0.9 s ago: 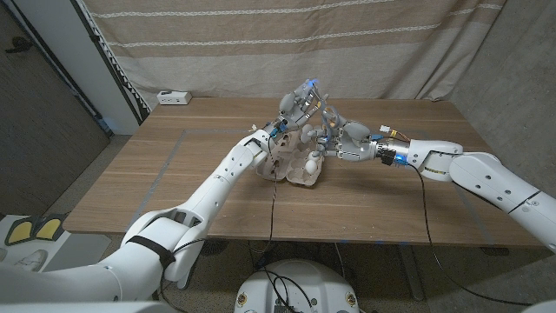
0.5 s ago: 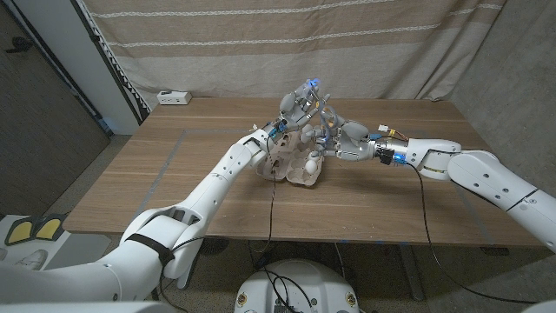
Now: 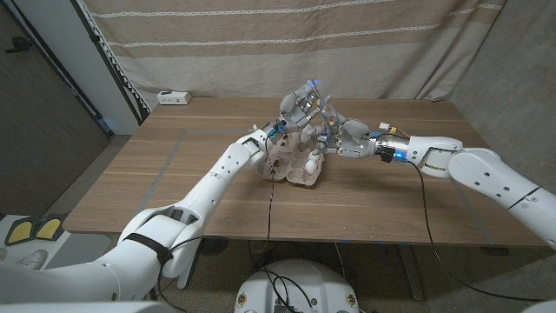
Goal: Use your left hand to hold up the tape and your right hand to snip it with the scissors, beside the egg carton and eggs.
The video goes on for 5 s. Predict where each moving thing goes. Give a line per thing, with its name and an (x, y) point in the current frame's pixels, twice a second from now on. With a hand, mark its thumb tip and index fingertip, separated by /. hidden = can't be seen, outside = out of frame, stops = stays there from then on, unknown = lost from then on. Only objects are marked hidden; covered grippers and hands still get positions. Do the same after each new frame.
right robot hand: (324, 114)/(312, 131) (323, 113)/(311, 131) (323, 113)/(311, 130) (323, 114)/(310, 130) (322, 114)/(309, 130) (321, 116)/(308, 130) (320, 118)/(308, 131) (319, 122)/(307, 133) (318, 128)/(306, 135) stops

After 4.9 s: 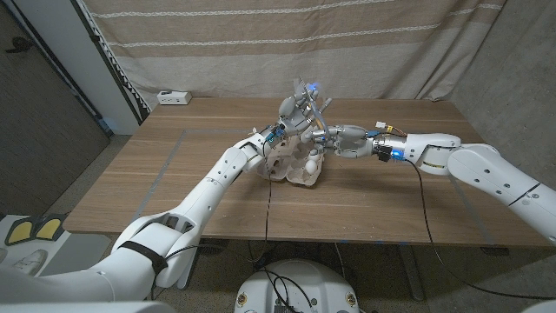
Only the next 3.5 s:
strip of tape: (313, 88) (309, 86) (305, 85) (301, 86) (297, 88) (292, 89) stops
left robot hand: (311, 86)/(316, 90) (309, 84)/(314, 89) (306, 84)/(311, 89) (301, 85)/(308, 90) (296, 86)/(302, 90) (290, 87)/(296, 91) (286, 88)/(293, 91) (283, 89)/(290, 91)
right robot hand: (315, 131)/(304, 136) (316, 130)/(305, 135) (318, 129)/(307, 133) (317, 129)/(307, 132) (317, 123)/(307, 130) (317, 118)/(307, 127) (317, 115)/(307, 125) (319, 113)/(308, 123)

